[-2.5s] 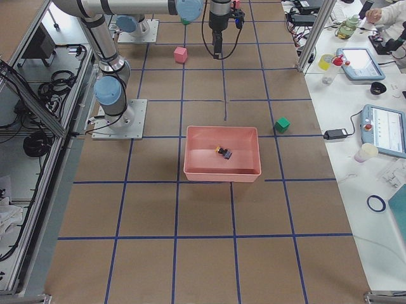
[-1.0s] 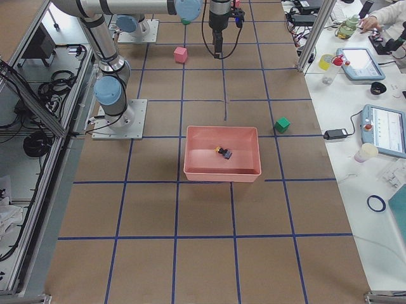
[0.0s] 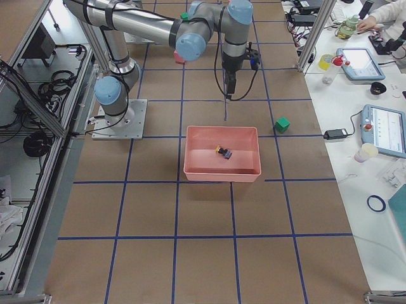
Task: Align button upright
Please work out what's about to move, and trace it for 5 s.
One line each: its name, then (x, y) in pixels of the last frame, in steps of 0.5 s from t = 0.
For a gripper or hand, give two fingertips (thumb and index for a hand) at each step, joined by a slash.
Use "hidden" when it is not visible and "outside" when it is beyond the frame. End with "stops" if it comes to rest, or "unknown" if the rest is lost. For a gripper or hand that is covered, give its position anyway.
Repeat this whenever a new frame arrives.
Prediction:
black push button with yellow cap: (224, 152) (224, 152) (224, 152) (224, 152) (224, 152) (224, 152) (226, 148) (229, 142) (233, 130) (240, 102) (248, 73)
robot's right gripper: (228, 84)/(229, 97) (230, 120)/(231, 136) (227, 134)/(225, 149) (225, 140)/(220, 155) (222, 143)/(218, 158) (222, 145)/(217, 159) (219, 150)/(218, 156) (221, 147)/(219, 152) (228, 132)/(227, 138) (238, 101)/(238, 105) (243, 73)/(243, 77)

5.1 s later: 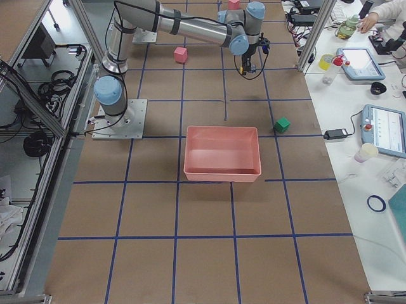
black push button with yellow cap: (249, 69) (244, 66) (240, 64) stops
person's hand: (360, 25)/(358, 31) (363, 23)/(361, 29) (365, 21)/(364, 26) stops
robot's left gripper: outside outside outside outside outside outside/(218, 2) (216, 1)/(217, 10) (216, 14)/(218, 22) (218, 24)/(219, 32) (222, 34)/(224, 42) (224, 46)/(226, 54)
robot's right gripper: (243, 70)/(244, 74) (240, 60)/(240, 64) (236, 61)/(236, 65) (235, 63)/(235, 67) (234, 61)/(236, 68) (236, 49)/(239, 60) (235, 48)/(239, 58) (230, 44)/(234, 56) (228, 41)/(233, 53) (227, 43)/(230, 55) (227, 43)/(230, 55)

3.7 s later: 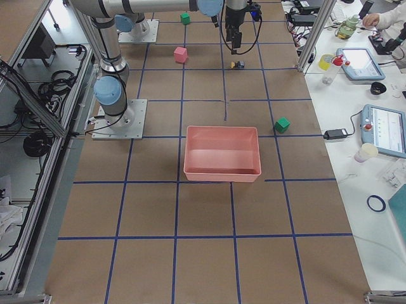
black push button with yellow cap: (238, 65) (238, 65) (238, 65) (238, 65) (238, 65) (238, 65) (238, 64) (238, 64) (239, 59) (241, 52) (241, 44)
robot's left gripper: (217, 18)/(218, 27) (219, 27)/(221, 36) (223, 39)/(225, 47) (226, 49)/(227, 58) (230, 56)/(232, 65) (233, 59)/(234, 67) (233, 61)/(234, 68) (234, 63)/(235, 67) (236, 59)/(237, 63) (241, 49)/(242, 53) (236, 44)/(239, 46)

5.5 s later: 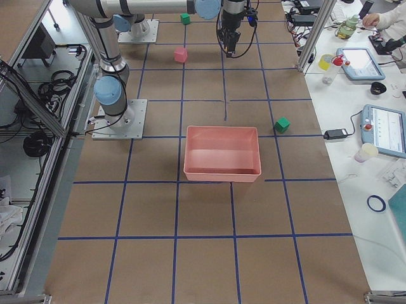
black push button with yellow cap: (233, 38) (230, 46) (227, 54) (224, 62) stops
robot's left gripper: (227, 49)/(232, 50) (222, 58)/(229, 59) (222, 58)/(228, 59) (221, 60)/(228, 61) (221, 61)/(228, 62) (219, 57)/(233, 59) (225, 43)/(239, 43) (224, 28)/(233, 31) (225, 10)/(227, 17) outside outside

